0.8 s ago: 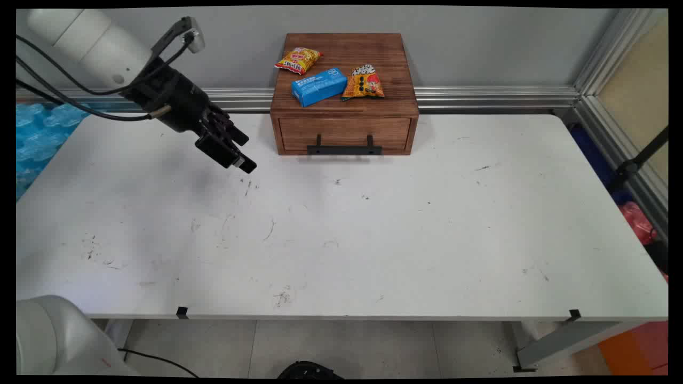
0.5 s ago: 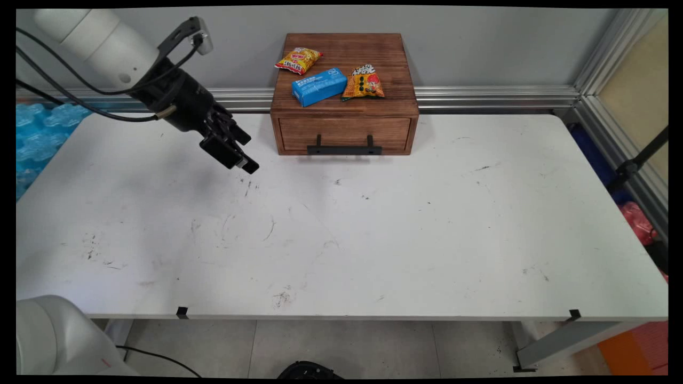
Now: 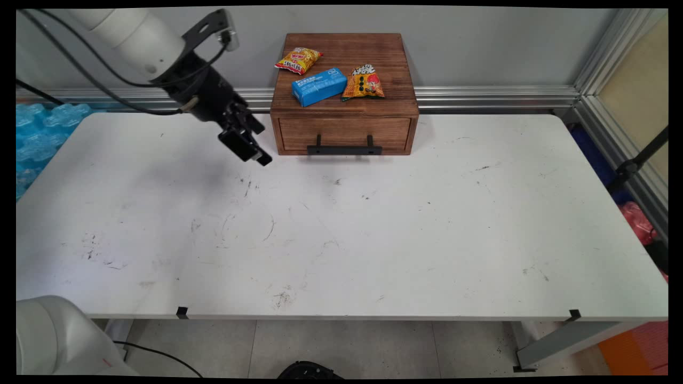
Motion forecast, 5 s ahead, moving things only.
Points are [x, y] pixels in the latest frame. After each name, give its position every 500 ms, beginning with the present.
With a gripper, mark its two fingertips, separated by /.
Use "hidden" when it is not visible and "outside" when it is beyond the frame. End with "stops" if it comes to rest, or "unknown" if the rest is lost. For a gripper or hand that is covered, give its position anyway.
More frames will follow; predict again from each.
black two-finger gripper: [268, 161]/[261, 130] [297, 149]/[293, 116] [311, 155]/[307, 122] [324, 163]/[321, 130] [337, 171]/[335, 138] [341, 170]/[338, 139] [346, 170]/[341, 140] [343, 172]/[339, 141] [339, 174]/[336, 143] [333, 178]/[330, 147] [328, 183]/[326, 152]

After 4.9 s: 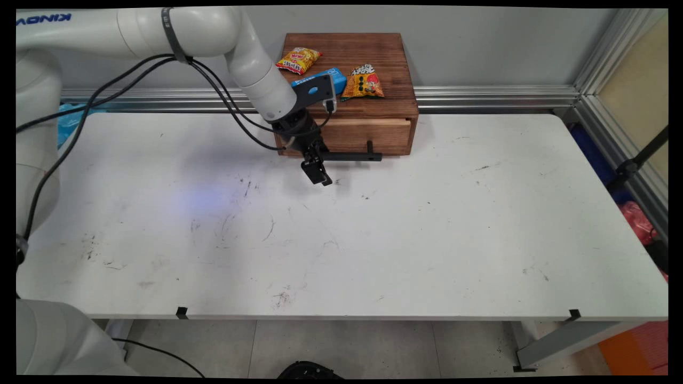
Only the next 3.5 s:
wooden drawer with black handle: [345, 107] [345, 112] [345, 117] [346, 123] [346, 130] [346, 137] [347, 144] [347, 152]
black two-finger gripper: [328, 182]/[326, 151] [328, 190]/[326, 158] [328, 198]/[327, 165] [329, 206]/[328, 172] [328, 215]/[328, 181] [327, 225]/[327, 189] [325, 236]/[327, 198] [325, 248]/[327, 209]

